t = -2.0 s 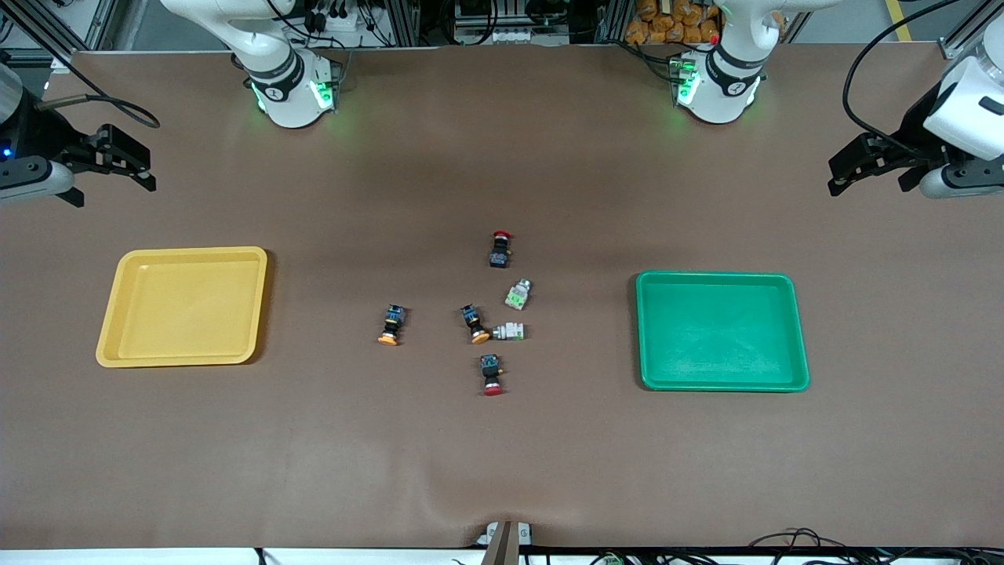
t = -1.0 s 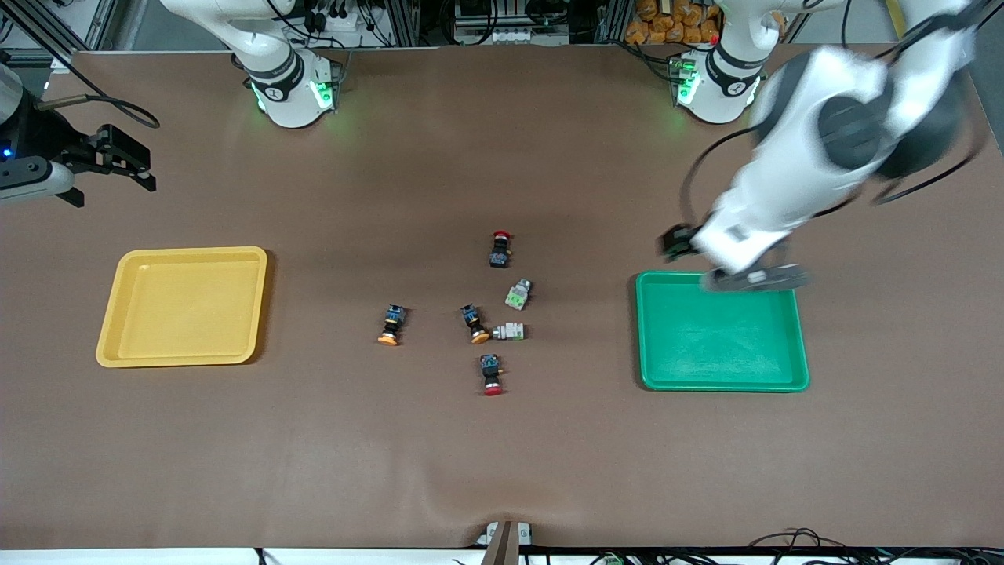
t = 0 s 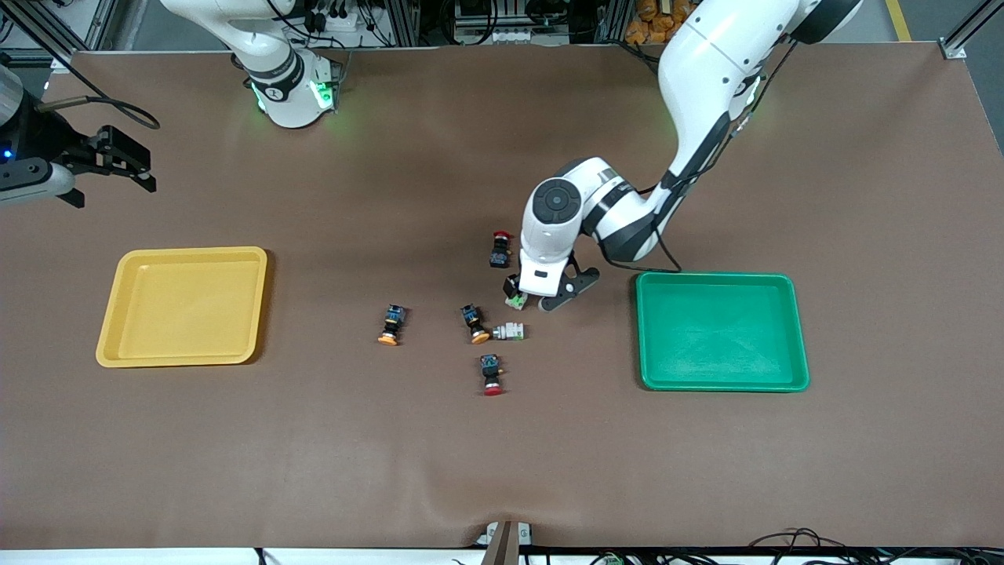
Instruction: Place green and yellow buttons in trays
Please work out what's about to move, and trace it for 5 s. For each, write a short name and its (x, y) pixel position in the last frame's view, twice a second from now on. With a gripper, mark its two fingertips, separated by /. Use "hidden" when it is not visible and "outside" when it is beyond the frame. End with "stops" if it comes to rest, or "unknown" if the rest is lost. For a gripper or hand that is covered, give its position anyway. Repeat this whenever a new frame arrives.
green push button: (518, 293) (518, 293) (518, 293) hidden hidden hidden hidden hidden hidden (714, 328) (714, 328)
robot's left gripper: (519, 294)/(553, 272) (512, 303)/(537, 273) (513, 304)/(536, 274) (514, 305)/(535, 278) (516, 309)/(532, 288) (562, 322)/(582, 300) (660, 327)/(683, 308) (708, 328)/(734, 312) (691, 330)/(730, 310) (619, 324)/(653, 298) (545, 329)/(566, 294)
robot's right gripper: (86, 201)/(152, 186) (87, 204)/(152, 189) (85, 216)/(151, 202) (114, 247)/(174, 234) (131, 260)/(188, 247) (135, 281)/(193, 268) (207, 305)/(257, 303) (307, 322)/(352, 326) (348, 321)/(392, 326) (362, 318)/(403, 324) (370, 319)/(402, 325)

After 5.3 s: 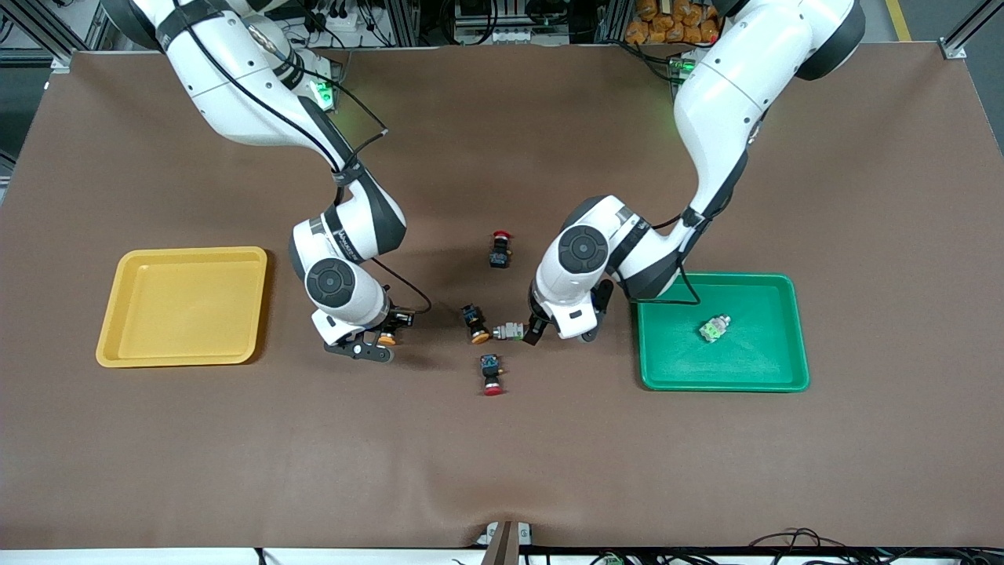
green push button: (508, 331) (508, 331) (508, 331) (508, 331) (506, 328) (506, 322) (509, 326) (532, 325) (573, 321) (657, 312) (715, 307)
yellow push button: (391, 325) (378, 326) (312, 326) (240, 320) (170, 303) (146, 294) (161, 299) (165, 300) (165, 300) (165, 300) hidden
robot's left gripper: (531, 334)/(546, 297) (522, 341)/(530, 302) (520, 342)/(526, 304) (519, 341)/(525, 303) (515, 337)/(522, 298) (516, 331)/(520, 305) (520, 335)/(522, 321) (531, 339)/(533, 324) (584, 332)/(589, 318) (668, 329)/(676, 317) (720, 322)/(731, 311)
robot's right gripper: (381, 320)/(397, 323) (371, 320)/(385, 323) (302, 324)/(318, 326) (234, 319)/(250, 320) (161, 300)/(175, 301) (139, 293)/(152, 292) (155, 297)/(168, 296) (144, 296)/(177, 294) (145, 302)/(184, 296) (188, 313)/(229, 299) (269, 316)/(314, 300)

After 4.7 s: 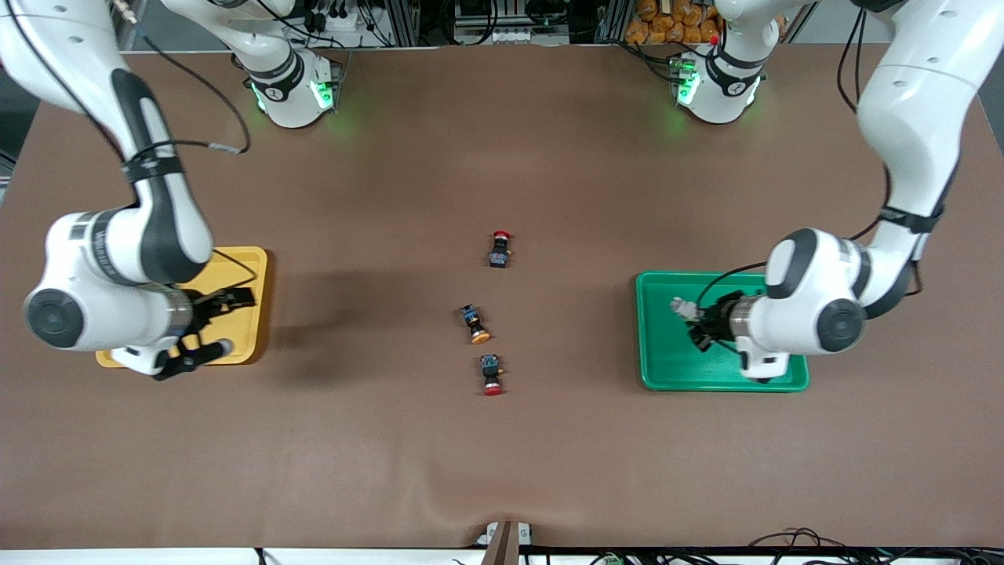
green push button: (686, 309) (728, 307) (737, 306) (722, 301) stops
yellow push button: (474, 323) (474, 323) (474, 323) (474, 323) hidden hidden (466, 323) (415, 321) (333, 322) (256, 308) (222, 302)
robot's left gripper: (692, 326)/(701, 315) (733, 323)/(743, 313) (742, 323)/(753, 313) (736, 328)/(758, 309) (729, 329)/(761, 303) (725, 324)/(758, 299) (739, 318)/(774, 292) (763, 312)/(801, 284) (796, 301)/(843, 277) (843, 283)/(902, 269) (889, 262)/(958, 251)
robot's right gripper: (210, 318)/(252, 301) (300, 313)/(345, 299) (382, 332)/(424, 316) (437, 333)/(478, 320) (462, 330)/(500, 318) (460, 334)/(488, 325) (458, 330)/(472, 326) (413, 325)/(429, 324) (326, 329)/(343, 328) (252, 315)/(268, 316) (217, 309)/(232, 309)

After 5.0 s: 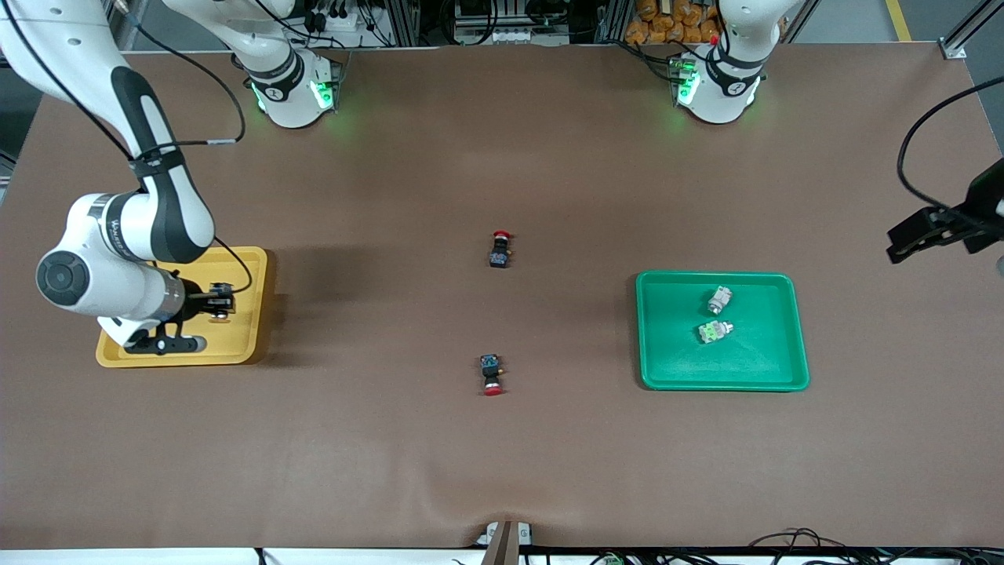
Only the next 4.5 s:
robot's left gripper: (893, 260)/(963, 249) (880, 218)/(951, 207) (870, 180)/(939, 169) (848, 164)/(917, 156) (849, 160)/(918, 153) (849, 162)/(918, 154) (844, 162)/(913, 155) (832, 167)/(898, 160) stops
robot's right gripper: (215, 309)/(230, 308) (212, 305)/(226, 304) (210, 305)/(224, 303) (186, 307)/(224, 303) (181, 330)/(224, 321) (129, 334)/(184, 320) (135, 304)/(198, 294) (97, 247)/(165, 241) (102, 210)/(168, 208) (97, 210)/(161, 208)

